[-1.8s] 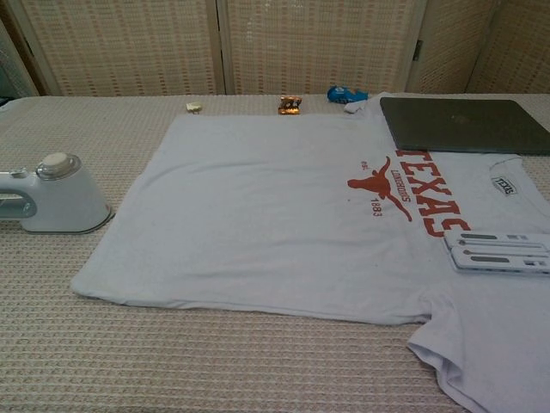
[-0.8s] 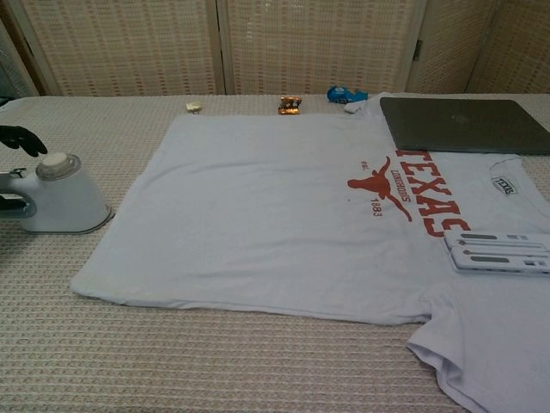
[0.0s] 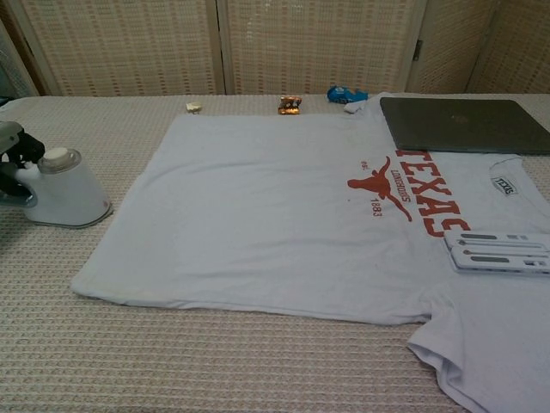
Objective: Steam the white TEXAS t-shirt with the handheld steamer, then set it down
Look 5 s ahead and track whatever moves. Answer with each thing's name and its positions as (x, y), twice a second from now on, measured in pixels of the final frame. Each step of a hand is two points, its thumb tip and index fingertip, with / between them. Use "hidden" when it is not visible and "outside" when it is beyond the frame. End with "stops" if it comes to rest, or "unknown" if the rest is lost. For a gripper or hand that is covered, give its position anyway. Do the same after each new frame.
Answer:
white handheld steamer: (54, 189) (58, 169) (77, 145) (151, 130) (208, 163) (229, 187) (191, 183) (133, 155) (209, 168) (223, 184) (215, 198)
left robot hand: (29, 194)/(22, 167) (32, 173)/(28, 145) (49, 148)/(47, 117) (126, 131)/(125, 98) (185, 157)/(187, 127) (209, 180)/(211, 151) (171, 179)/(172, 151) (112, 157)/(109, 127) (185, 166)/(185, 134) (200, 179)/(200, 148) (194, 193)/(193, 163)
right robot hand: outside outside (537, 212)/(514, 166) (479, 258)/(409, 226) (441, 282)/(380, 253) (433, 291)/(374, 264) stops

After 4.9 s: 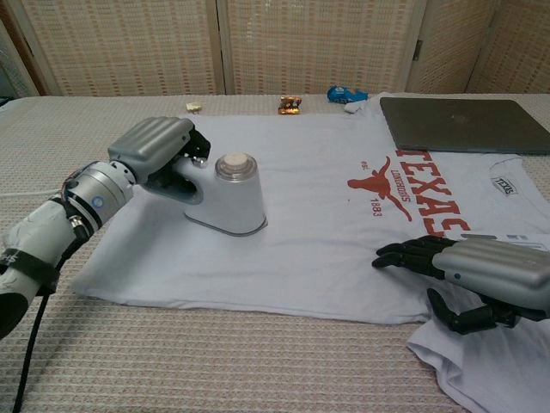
white handheld steamer: (217, 194) (208, 219) (189, 212) (176, 170) (176, 184) (177, 207) (154, 220) (73, 159) (40, 167) (38, 172) (39, 173)
left robot hand: (195, 189)/(194, 160) (184, 214)/(187, 180) (164, 209)/(167, 174) (154, 172)/(151, 143) (156, 187)/(151, 157) (154, 208)/(153, 176) (124, 220)/(123, 184) (50, 168)/(39, 134) (16, 174)/(6, 144) (14, 181)/(18, 127) (5, 182)/(3, 125)
right robot hand: (430, 290)/(372, 264) (432, 290)/(374, 263) (434, 287)/(376, 262) (434, 285)/(377, 259) (434, 285)/(376, 259) (432, 283)/(374, 257) (437, 275)/(379, 248) (489, 217)/(420, 184) (514, 205)/(440, 170) (524, 200)/(449, 164) (544, 185)/(467, 148)

